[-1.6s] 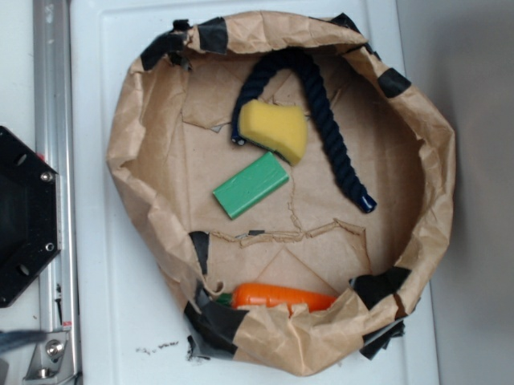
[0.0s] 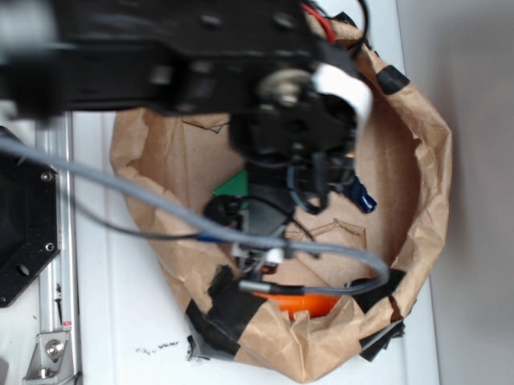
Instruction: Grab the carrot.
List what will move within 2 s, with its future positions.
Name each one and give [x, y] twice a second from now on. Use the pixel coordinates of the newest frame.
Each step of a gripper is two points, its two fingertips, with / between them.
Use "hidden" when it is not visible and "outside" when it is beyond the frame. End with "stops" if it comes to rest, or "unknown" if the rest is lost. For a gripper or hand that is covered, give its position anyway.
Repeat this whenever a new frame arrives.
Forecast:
orange toy carrot: [283, 300] [283, 301] [283, 306] [286, 307] [299, 298]
black robot gripper: [277, 164]/[309, 124] [306, 211]/[333, 169] [301, 255]/[324, 211] [287, 311]/[306, 269] [297, 314]/[311, 282]

